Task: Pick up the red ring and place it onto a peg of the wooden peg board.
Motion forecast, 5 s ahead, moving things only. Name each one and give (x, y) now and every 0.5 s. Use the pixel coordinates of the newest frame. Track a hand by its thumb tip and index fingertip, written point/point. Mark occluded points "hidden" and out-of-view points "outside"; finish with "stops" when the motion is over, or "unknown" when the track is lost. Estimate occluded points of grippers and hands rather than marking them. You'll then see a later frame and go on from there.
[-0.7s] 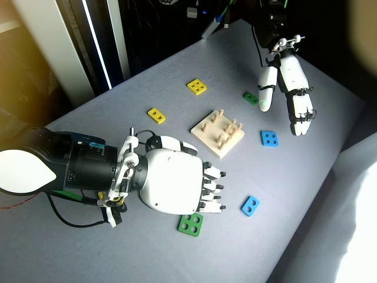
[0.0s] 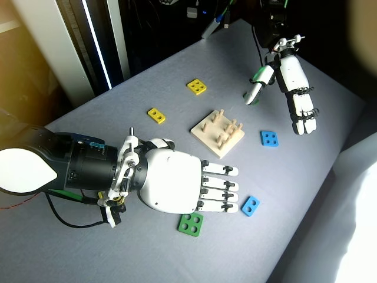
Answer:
left robot hand: (183, 160)/(237, 172) (182, 162)/(237, 172) (185, 164)/(232, 176) (189, 167)/(226, 181) (190, 168)/(224, 180) (191, 167)/(222, 178) (192, 167)/(220, 175) (192, 166)/(217, 174) (193, 166)/(215, 173) (195, 162)/(215, 168) (199, 139)/(220, 142)
right robot hand: (247, 104)/(299, 134) (247, 104)/(299, 134) (248, 104)/(300, 134) (248, 104)/(302, 133) (249, 104)/(303, 133) (249, 104)/(303, 133) (250, 104)/(304, 133) (250, 104)/(305, 133) (250, 104)/(305, 133) (252, 104)/(307, 133) (254, 104)/(308, 131)

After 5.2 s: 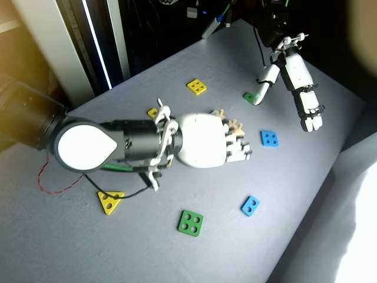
left robot hand: (202, 126)/(222, 127) (207, 109)/(226, 106) (207, 107)/(227, 103) (207, 105)/(227, 101) (207, 106)/(227, 102) (207, 111)/(226, 107) (207, 115)/(230, 111) (206, 116)/(237, 110) (206, 117)/(244, 110) (191, 131)/(237, 131) (188, 114)/(274, 118)
right robot hand: (254, 104)/(309, 131) (257, 104)/(311, 130) (258, 104)/(313, 131) (258, 103)/(314, 131) (258, 103)/(315, 131) (258, 104)/(315, 131) (258, 104)/(315, 132) (258, 104)/(315, 132) (258, 104)/(315, 132) (262, 100)/(319, 126) (268, 70)/(352, 84)

